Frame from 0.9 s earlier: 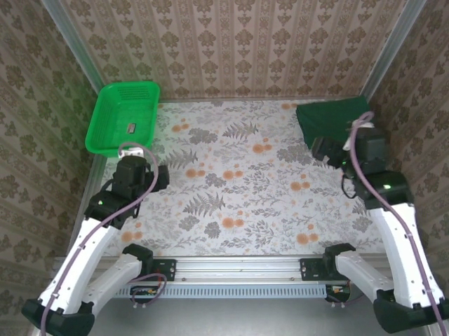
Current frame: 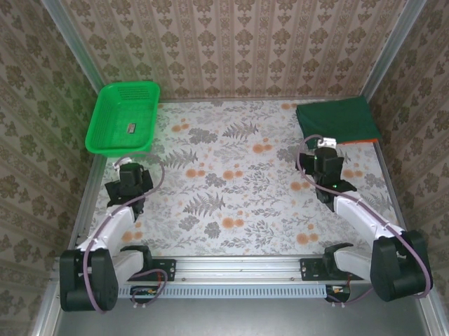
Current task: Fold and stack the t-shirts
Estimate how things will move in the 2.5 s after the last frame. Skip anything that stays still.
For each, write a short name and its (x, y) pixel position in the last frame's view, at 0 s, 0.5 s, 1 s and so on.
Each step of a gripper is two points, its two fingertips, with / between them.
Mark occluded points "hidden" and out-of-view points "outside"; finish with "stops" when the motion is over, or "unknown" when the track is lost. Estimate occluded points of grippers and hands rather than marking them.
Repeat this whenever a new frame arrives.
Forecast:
robot's left gripper: (114, 184)/(139, 176) (116, 182)/(140, 173) (126, 161)/(150, 157) (135, 161)/(159, 160) (133, 161)/(158, 160) (130, 161)/(155, 159)
robot's right gripper: (304, 155)/(330, 158) (311, 174)/(337, 177) (310, 170)/(335, 173) (306, 157)/(330, 159) (300, 162)/(324, 161) (299, 152)/(323, 152)

